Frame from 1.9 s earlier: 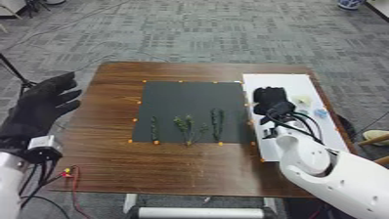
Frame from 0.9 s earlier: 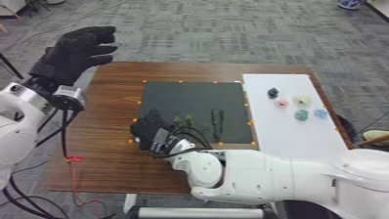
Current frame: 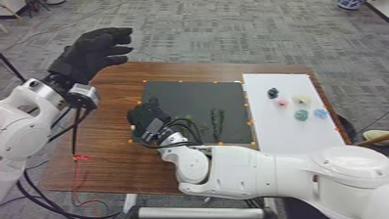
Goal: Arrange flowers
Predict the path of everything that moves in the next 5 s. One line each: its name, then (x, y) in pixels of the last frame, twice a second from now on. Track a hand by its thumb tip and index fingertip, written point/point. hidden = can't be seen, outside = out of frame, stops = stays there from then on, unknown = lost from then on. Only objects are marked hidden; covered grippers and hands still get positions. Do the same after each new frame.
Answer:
white flower: (136, 128) (128, 131) (130, 133) hidden hidden hidden hidden hidden hidden hidden hidden
left hand: (111, 38)/(132, 30) (113, 40)/(134, 33) (111, 43)/(131, 35) (110, 43)/(130, 35) (113, 43)/(133, 35) (114, 44)/(134, 36) (113, 44)/(133, 36) (111, 44)/(131, 36) (108, 45)/(128, 37) (108, 46)/(128, 38) (105, 46)/(126, 38)
right hand: (135, 131)/(130, 120) (135, 133)/(131, 119) (134, 133)/(129, 117) (123, 145)/(112, 134) (123, 146)/(115, 138) (125, 144)/(120, 135) (128, 143)/(125, 134) (130, 141)/(129, 132) (132, 139)/(131, 129) (131, 142)/(132, 128) (128, 142)/(132, 125)

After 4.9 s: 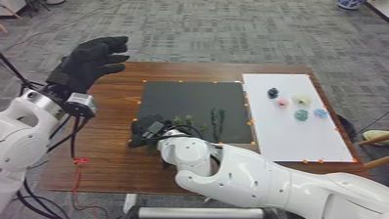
light teal flower: (301, 115) (301, 115) (301, 115) (301, 115) (301, 115) hidden hidden (190, 90) hidden hidden (145, 109)
left hand: (107, 47)/(128, 39) (96, 44)/(117, 36) (78, 71)/(99, 58) (78, 74)/(99, 63) (77, 73)/(98, 62) (76, 71)/(97, 60) (79, 64)/(99, 54) (84, 57)/(105, 46) (90, 51)/(110, 40) (94, 47)/(114, 36) (99, 47)/(119, 36)
right hand: (129, 145)/(133, 127) (120, 131)/(126, 117) (234, 82)/(244, 60) (296, 113)/(311, 99) (295, 120)/(303, 110) (285, 117)/(288, 108) (239, 102)/(240, 91) (183, 94)/(180, 82) (159, 95)/(154, 83) (146, 100)/(139, 87) (143, 108)/(136, 95)

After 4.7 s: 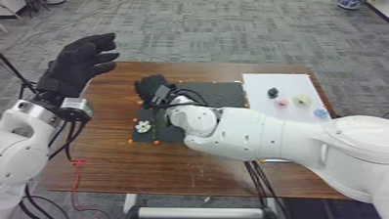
left hand: (95, 46)/(115, 35) (101, 47)/(121, 36) (103, 46)/(123, 35) (103, 46)/(123, 35) (102, 46)/(122, 35) (99, 46)/(120, 36) (87, 50)/(107, 40) (78, 63)/(99, 52) (77, 66)/(97, 55) (75, 69)/(96, 57) (74, 68)/(94, 56)
right hand: (143, 103)/(137, 89) (143, 109)/(136, 97) (144, 110)/(136, 98) (144, 110)/(138, 98) (146, 111)/(141, 98) (149, 109)/(145, 92) (175, 92)/(179, 66) (264, 78)/(281, 60) (286, 96)/(301, 81) (308, 113)/(321, 102) (302, 114)/(310, 104)

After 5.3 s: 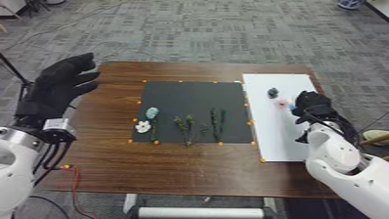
light blue flower: (294, 108) (238, 105) (183, 103) (184, 102) (184, 107) (185, 113) stops
left hand: (73, 66)/(93, 55) (78, 61)/(98, 50) (83, 56)/(103, 44) (83, 56)/(103, 44) (84, 55)/(104, 43) (84, 55)/(104, 43) (79, 59)/(99, 47) (74, 62)/(94, 50) stops
right hand: (294, 112)/(298, 102) (240, 110)/(239, 98) (187, 108)/(180, 94) (187, 107)/(181, 94) (187, 111)/(181, 97) (188, 113)/(181, 97) (208, 98)/(204, 78) (245, 93)/(246, 72) (282, 102)/(287, 85) (278, 105)/(283, 91) (266, 102)/(269, 90)

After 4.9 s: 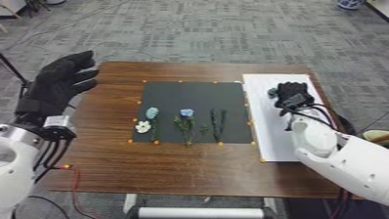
pink flower: hidden (217, 87) (209, 104) (208, 111) stops
left hand: (74, 64)/(94, 53) (75, 61)/(95, 50) (75, 55)/(95, 43) (76, 51)/(96, 39) (76, 51)/(96, 39) (76, 52)/(96, 40) (60, 81)/(79, 69) (51, 96)/(70, 84) (54, 90)/(73, 78) (57, 87)/(76, 76) (58, 86)/(77, 75)
right hand: (276, 105)/(280, 92) (228, 93)/(227, 80) (210, 108)/(206, 95) (209, 114)/(204, 101) (208, 114)/(204, 99) (205, 108)/(207, 92) (246, 101)/(252, 84) (262, 97)/(269, 78) (238, 97)/(241, 78) (206, 105)/(206, 88) (206, 116)/(203, 99)

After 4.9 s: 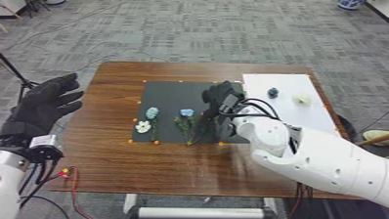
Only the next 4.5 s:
pink flower: (208, 113) (208, 113) (208, 113) (208, 113) (207, 114) (201, 112) hidden hidden hidden (201, 118)
right hand: (205, 114)/(204, 96) (207, 115)/(203, 100) (207, 115)/(202, 101) (207, 115)/(202, 102) (206, 116)/(200, 102) (201, 115)/(195, 100) (197, 116)/(190, 101) (194, 118)/(187, 102) (196, 118)/(189, 101) (197, 108)/(195, 90)

